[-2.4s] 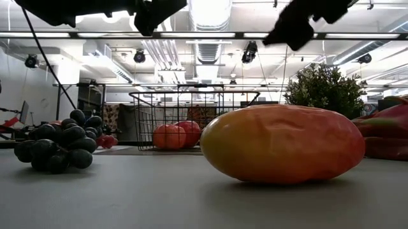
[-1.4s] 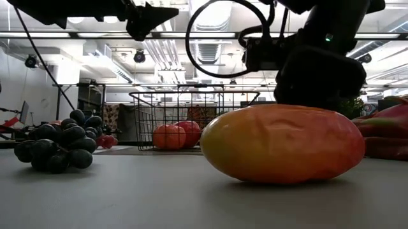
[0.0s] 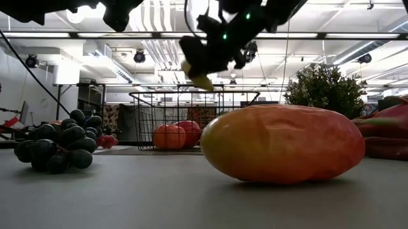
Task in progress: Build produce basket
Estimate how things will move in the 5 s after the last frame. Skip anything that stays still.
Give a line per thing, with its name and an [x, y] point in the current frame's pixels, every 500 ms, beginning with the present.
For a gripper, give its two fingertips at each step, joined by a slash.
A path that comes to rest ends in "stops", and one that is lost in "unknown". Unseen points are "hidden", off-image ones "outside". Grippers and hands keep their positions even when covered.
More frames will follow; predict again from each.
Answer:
yellow banana: [196, 76] [194, 106] [184, 125] [178, 129] stops
robot's left gripper: outside outside outside outside [162, 4]/outside [163, 8]/outside [164, 21]/outside [163, 43]/[163, 13] [153, 52]/[159, 25] [111, 85]/[129, 71] [77, 110]/[101, 109]
robot's right gripper: [194, 74]/[199, 74] [194, 88]/[201, 87] [192, 65]/[202, 64] outside/[202, 6] outside/[220, 2] [227, 17]/[225, 18] [228, 25]/[227, 25] [228, 32]/[227, 32] stops

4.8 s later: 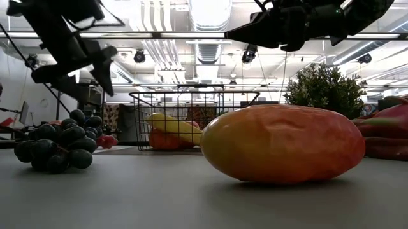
round orange fruit: [59, 134] [59, 134] [59, 134] [59, 134] [59, 134] [59, 134] [68, 128] [82, 117] [134, 63] [179, 18] [191, 11]
robot's left gripper: [88, 103]/[110, 97] [69, 116]/[94, 119] [59, 112]/[83, 119] [51, 118]/[74, 127] [52, 123]/[75, 133] [51, 127]/[74, 138] [53, 128]/[73, 137] [77, 109]/[96, 114] [140, 44]/[154, 30] [173, 28]/[181, 1] [188, 22]/outside
robot's right gripper: [229, 34]/[227, 34] [228, 36]/[227, 36] [228, 40]/[227, 40] [228, 41]/[227, 40] [229, 41]/[227, 41] [229, 42]/[228, 42] [229, 43]/[228, 43] [229, 43]/[228, 43] [230, 40]/[228, 40] [234, 22]/[232, 22] [239, 7]/[237, 7]

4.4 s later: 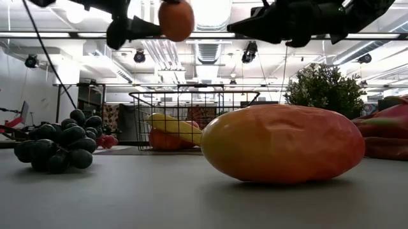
round orange fruit: [177, 20] [189, 12] [199, 8] [201, 15] [203, 14] [202, 16] [201, 22] [202, 30] [204, 37] [215, 62] [229, 92]
robot's left gripper: [168, 29]/[178, 4] [186, 23]/outside [190, 21]/outside [191, 27]/outside [193, 26]/outside [192, 29]/outside [192, 29]/outside [193, 34]/[201, 4] [193, 47]/[203, 17] [193, 47]/[205, 13] [176, 3]/outside
robot's right gripper: [232, 27]/[230, 27] [240, 5]/[238, 6] [243, 7]/[236, 8] outside outside [203, 12]/[202, 10] [203, 16]/[202, 14] [206, 21]/[204, 19] [208, 29]/[206, 27] [211, 37]/[210, 35] [227, 82]/[234, 84]

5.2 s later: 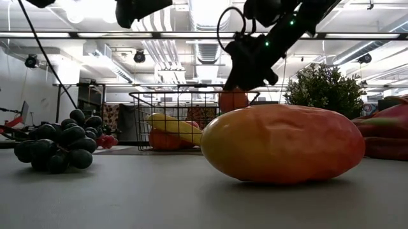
robot's left gripper: [171, 1]/outside [171, 0]/outside [170, 18]/outside [128, 52]/outside outside outside outside outside outside outside [137, 44]/[137, 27]
robot's right gripper: [226, 88]/[234, 91] [225, 87]/[236, 91] [235, 28]/[233, 42] outside/[259, 12] [276, 1]/[258, 19] outside/[252, 14] outside/[251, 11] outside/[252, 12] [273, 6]/[256, 21] [294, 33]/[271, 43] [302, 33]/[277, 41]

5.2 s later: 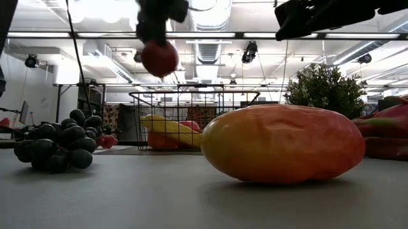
dark red pomegranate: [159, 59] [170, 100] [167, 113] [168, 112] [170, 111] [170, 111] [171, 110] [172, 108] [172, 105] stops
robot's left gripper: [157, 60]/[161, 49] [165, 96]/[173, 95] [164, 108]/[171, 110] [163, 106]/[170, 108] [166, 106]/[174, 107] [168, 106]/[175, 107] [168, 107]/[174, 106] [171, 98]/[179, 97] [171, 97]/[178, 95] [170, 100]/[176, 98] [171, 100]/[176, 98]
robot's right gripper: [306, 27]/[281, 35] [309, 34]/[283, 40] [310, 38]/[284, 44] [309, 36]/[284, 45] [300, 26]/[278, 36] [293, 15]/[272, 28] stops

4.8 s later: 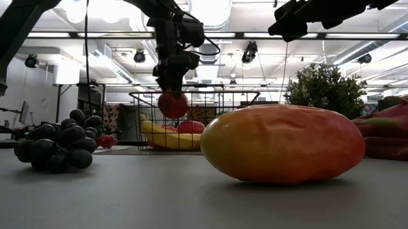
dark red pomegranate: [173, 104] [174, 104] [175, 103] [182, 115] [188, 119] [193, 120] stops
robot's left gripper: [170, 100]/[176, 98] [171, 100]/[176, 98] [173, 100]/[178, 95] [171, 101]/[178, 94] [182, 69]/[190, 57] outside [221, 13]/outside [219, 25]/outside [219, 24]/outside [219, 27]/outside [218, 27]/outside
robot's right gripper: [294, 17]/[273, 29] [294, 17]/[273, 28] [295, 20]/[274, 30] [296, 22]/[274, 32] [297, 23]/[275, 33] [295, 28]/[273, 36] [293, 23]/[273, 36] [282, 28]/[268, 41] [280, 30]/[267, 42] [278, 28]/[264, 45] [280, 19]/[268, 39]

